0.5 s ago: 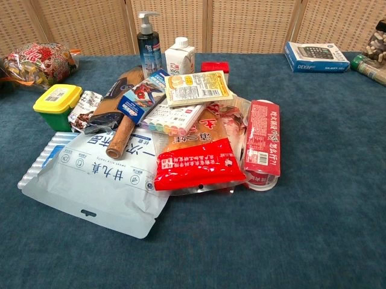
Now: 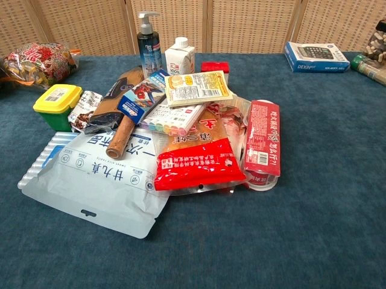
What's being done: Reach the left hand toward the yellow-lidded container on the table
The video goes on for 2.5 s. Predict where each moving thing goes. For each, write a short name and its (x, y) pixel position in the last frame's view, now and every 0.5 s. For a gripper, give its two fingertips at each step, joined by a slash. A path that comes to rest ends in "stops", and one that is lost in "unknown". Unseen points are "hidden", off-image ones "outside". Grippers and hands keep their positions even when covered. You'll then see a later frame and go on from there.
left gripper: outside outside (24, 108)/(56, 55) (38, 117)/(71, 66) (52, 131)/(81, 82) (53, 125)/(74, 84)

